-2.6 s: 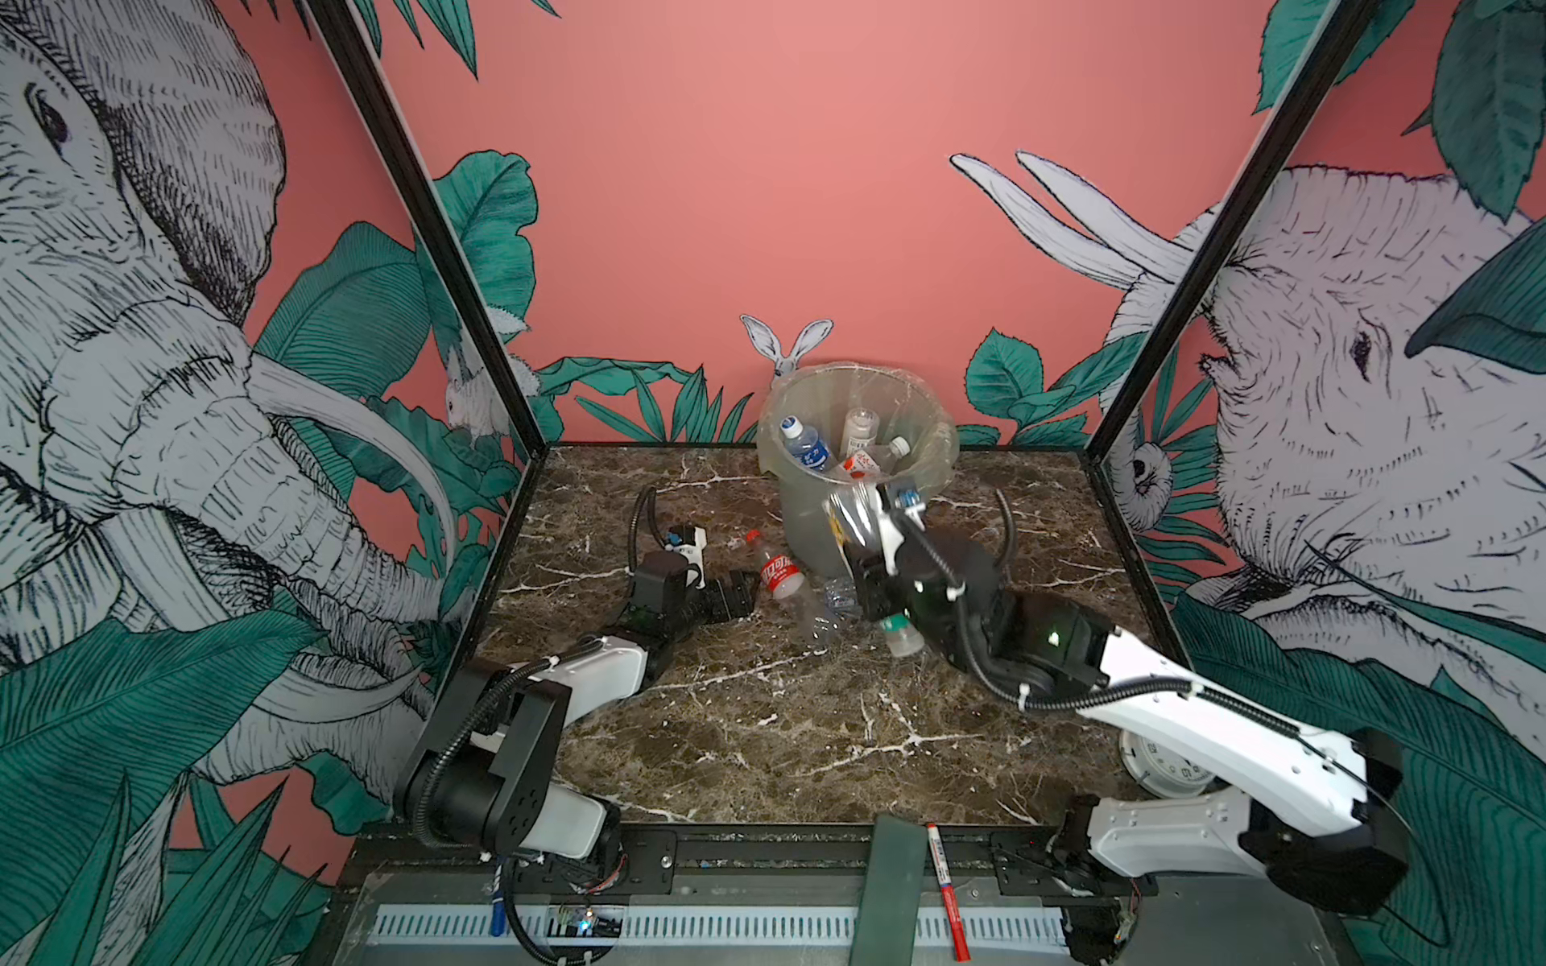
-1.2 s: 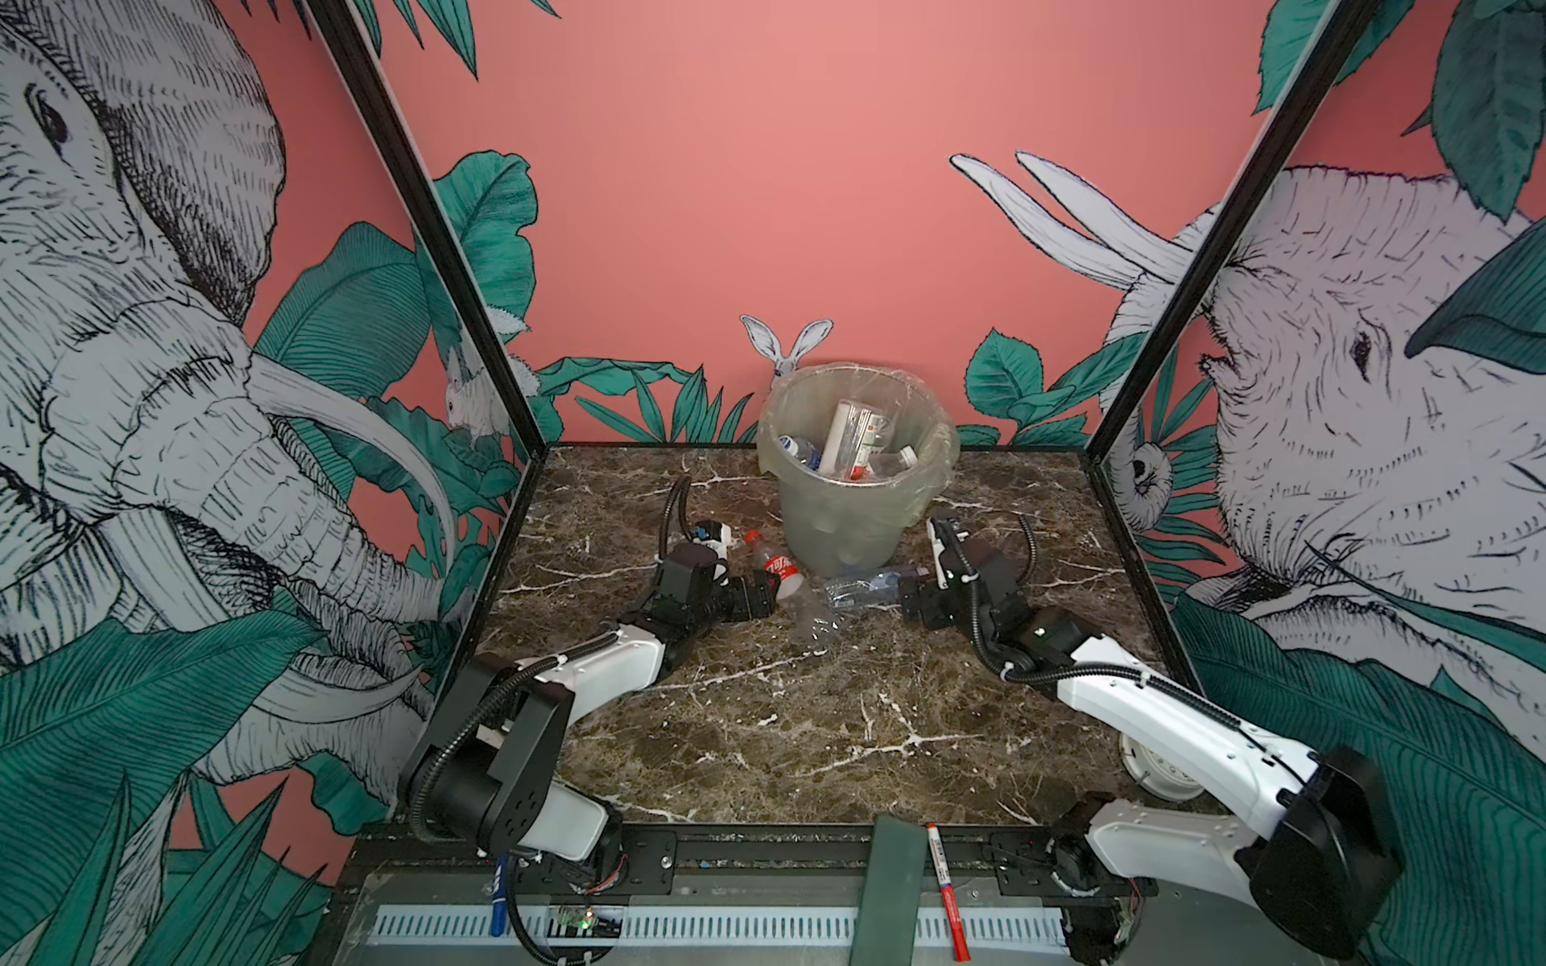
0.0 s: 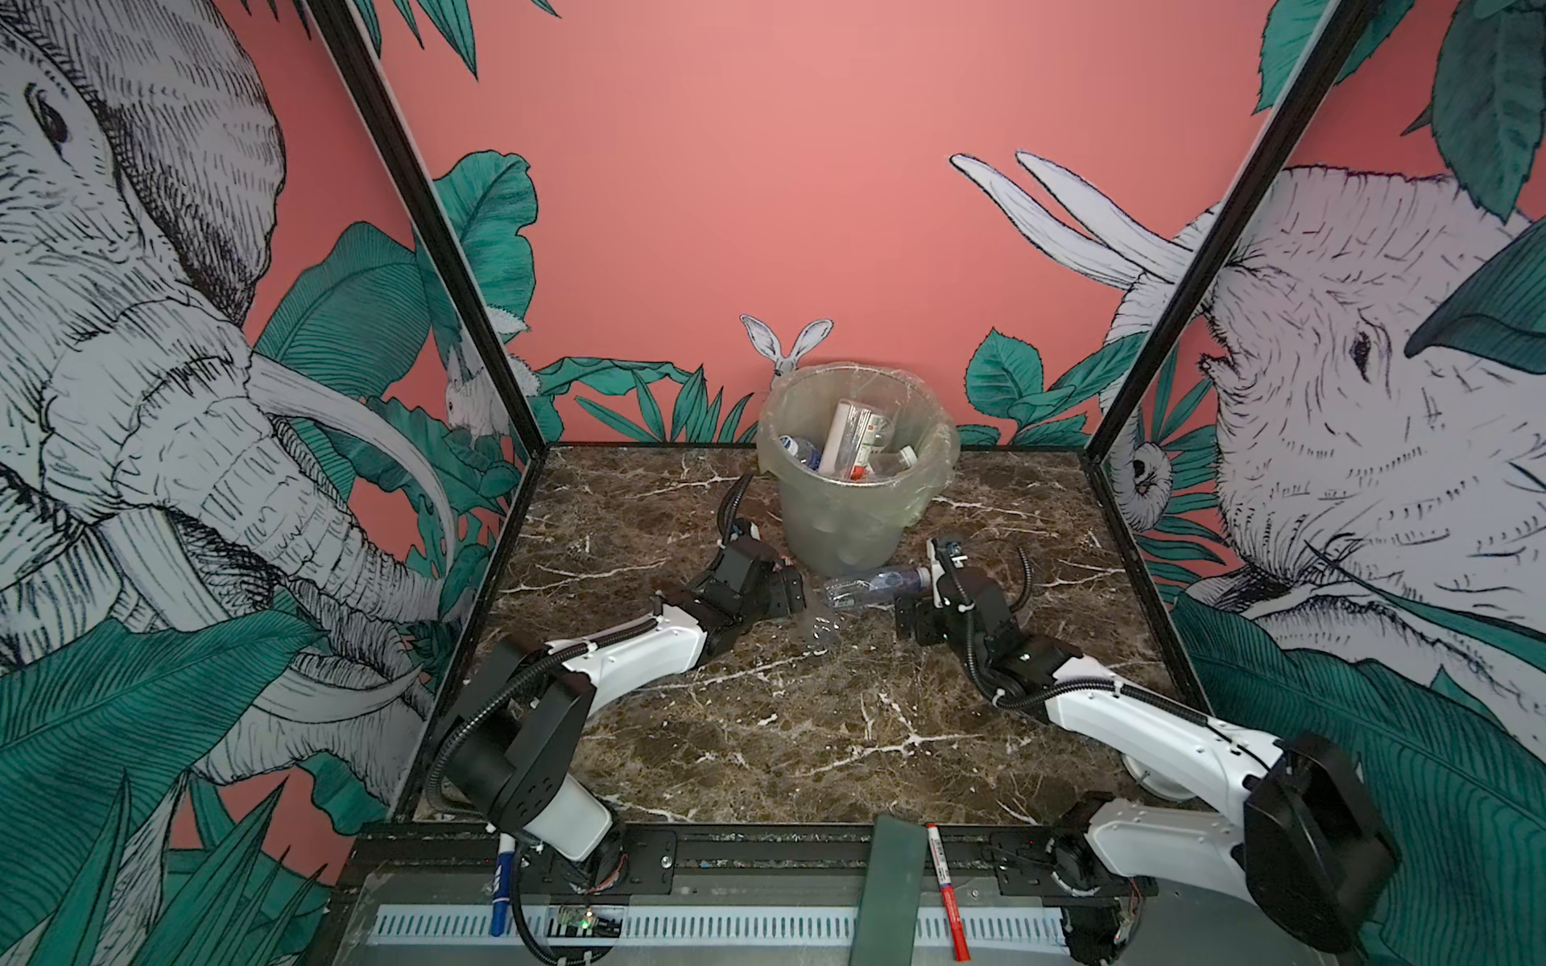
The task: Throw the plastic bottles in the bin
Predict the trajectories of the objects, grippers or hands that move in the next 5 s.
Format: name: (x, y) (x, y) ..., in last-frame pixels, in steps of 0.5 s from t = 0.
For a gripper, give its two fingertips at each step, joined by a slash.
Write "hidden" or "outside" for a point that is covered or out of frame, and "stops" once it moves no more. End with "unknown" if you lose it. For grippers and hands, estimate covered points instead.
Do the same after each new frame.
red-label cola bottle: (792, 589) (794, 589) (795, 590) (791, 592) (773, 597) (751, 599) (734, 603) (724, 605) (713, 610) (701, 617) (703, 581)
left gripper: (804, 606)/(800, 570) (808, 593)/(803, 558) (800, 594)/(807, 562) (786, 600)/(808, 571) (768, 604)/(800, 575) (742, 601)/(778, 583) (723, 601)/(759, 590) (712, 603)/(748, 593) (700, 620)/(734, 612) (686, 647)/(718, 641) (687, 612)/(724, 606)

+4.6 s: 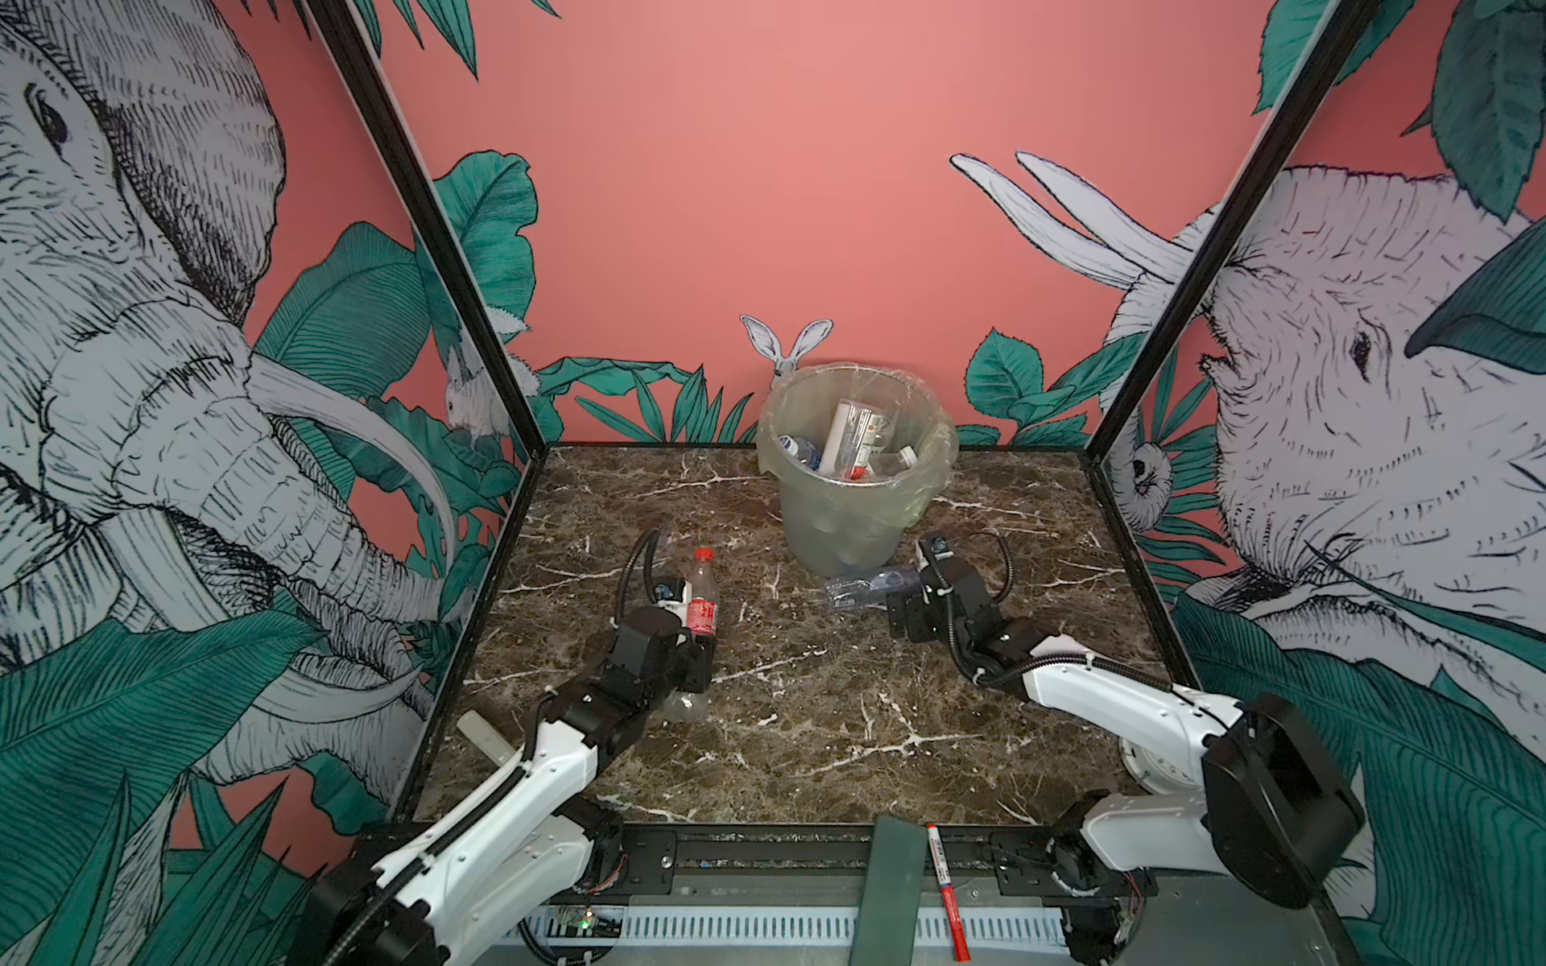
red-label cola bottle: (698, 618) (705, 567) (816, 445) (862, 445) stops
clear bottle with white cap: (874, 587) (874, 587) (874, 587) (874, 587) (874, 587) (874, 587) (870, 589) (866, 589) (858, 605) (850, 615) (843, 615)
left gripper: (684, 652)/(715, 647) (690, 597)/(728, 590) (801, 449)/(817, 416) (801, 439)/(813, 392) (796, 493)/(812, 445) (801, 557)/(819, 512) (783, 613)/(797, 572) (777, 635)/(790, 592) stops
right gripper: (889, 635)/(886, 597) (889, 635)/(886, 597) (889, 633)/(886, 595) (889, 633)/(886, 594) (891, 632)/(888, 593) (892, 627)/(887, 588) (884, 611)/(879, 572) (876, 598)/(873, 560) (872, 624)/(870, 585) (868, 645)/(862, 608) (858, 650)/(849, 614)

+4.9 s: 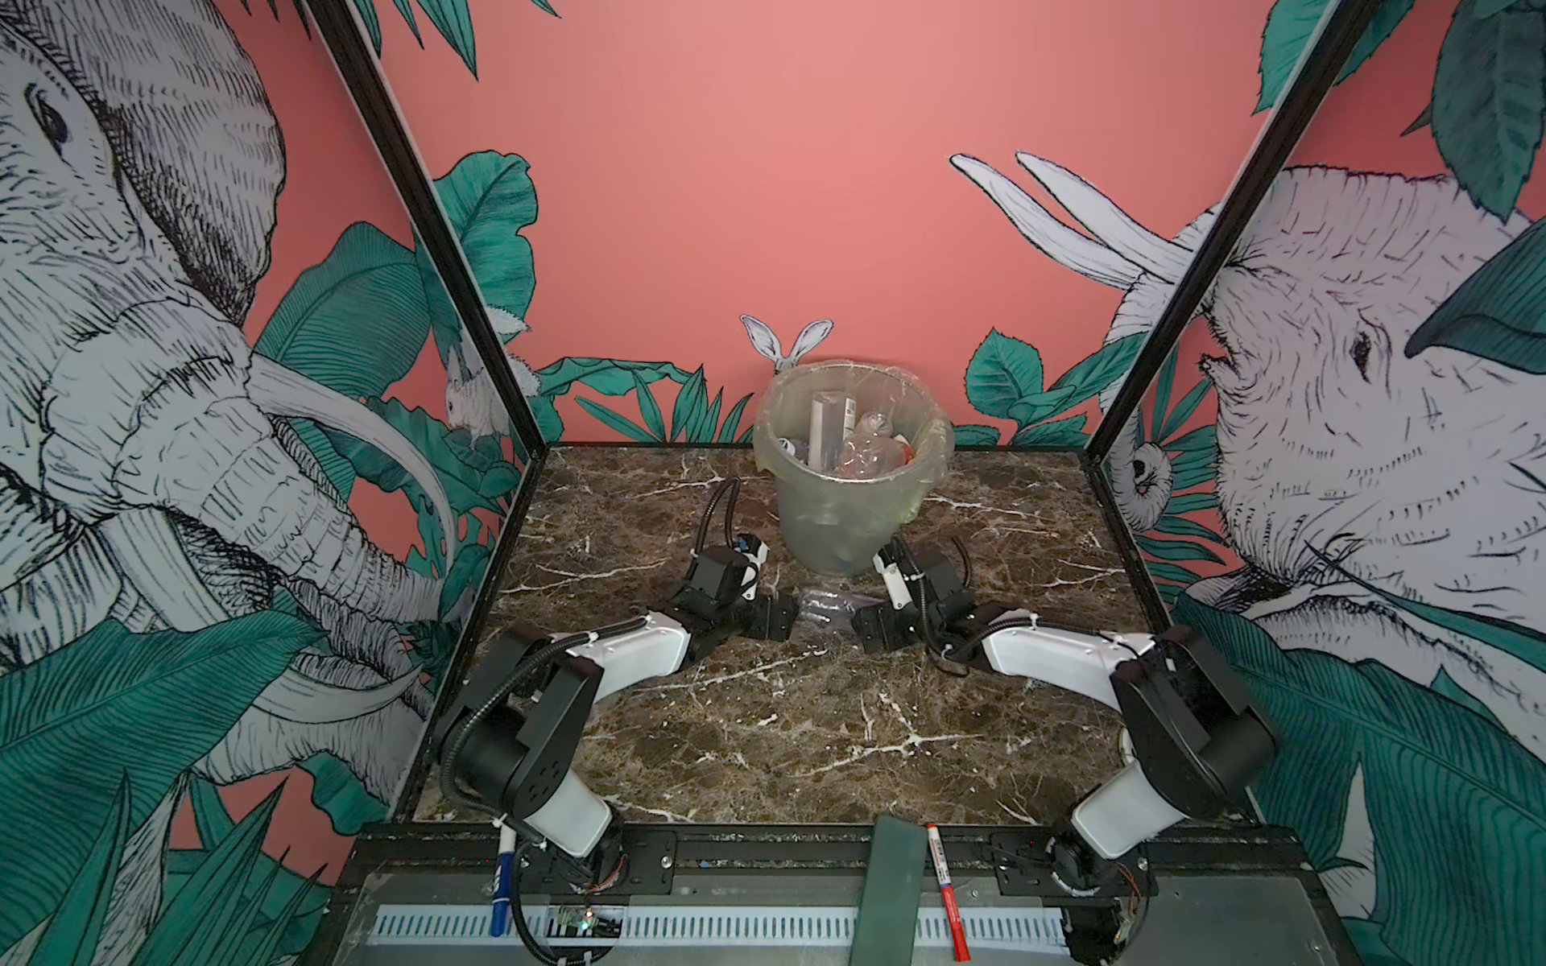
clear bottle with white cap: (846, 613) (834, 620) (823, 627) (817, 630) (818, 632) (831, 635) (885, 619) (915, 523) (896, 314) (862, 435) (862, 435)
left gripper: (785, 638)/(797, 599) (787, 636)/(797, 600) (789, 635)/(797, 601) (782, 633)/(785, 597) (769, 631)/(771, 595) stops
right gripper: (862, 650)/(853, 613) (839, 652)/(833, 618) (816, 654)/(813, 622) (806, 639)/(825, 627) (804, 639)/(834, 632) (818, 646)/(847, 637) (871, 635)/(900, 625) (897, 543)/(927, 533) (870, 336)/(901, 326) (882, 452)/(877, 406) (925, 534)/(916, 490)

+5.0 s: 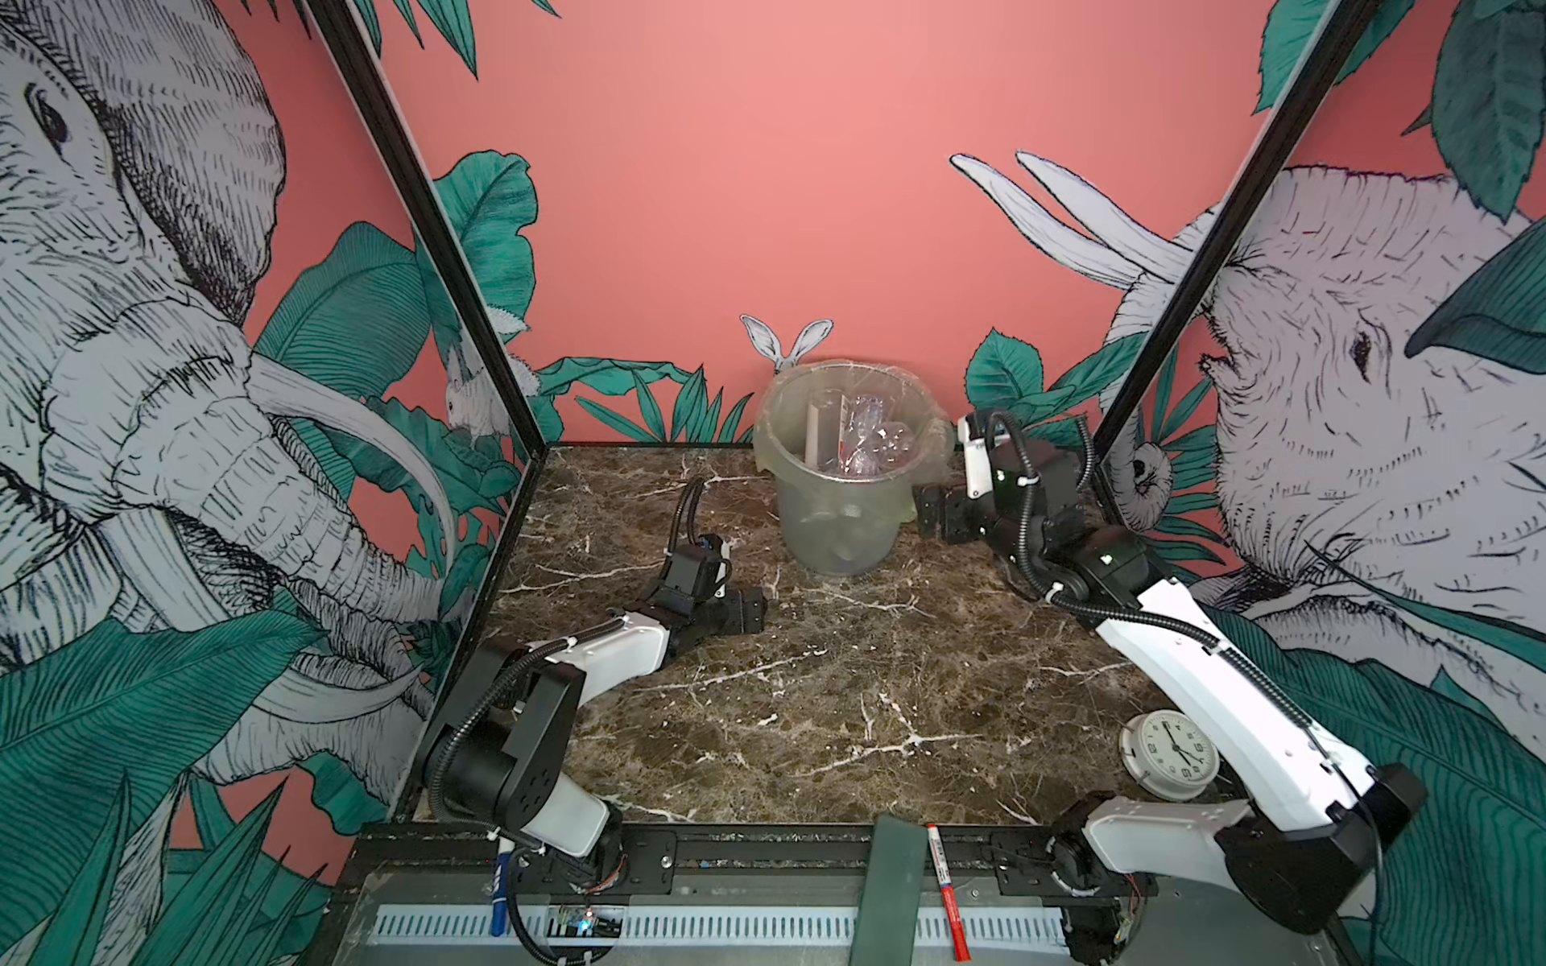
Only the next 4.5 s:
left gripper: (763, 630)/(763, 594) (744, 625)/(745, 586) (712, 611)/(710, 568) (687, 604)/(685, 562) (671, 611)/(670, 572) (655, 618)/(655, 582) (667, 623)/(667, 590) stops
right gripper: (925, 534)/(916, 490) (959, 595)/(959, 553) (988, 607)/(993, 564) (997, 611)/(1005, 569) (995, 617)/(1000, 578) (993, 623)/(995, 587) (983, 628)/(983, 597) (979, 623)/(979, 599) (987, 617)/(987, 587) (986, 616)/(986, 587)

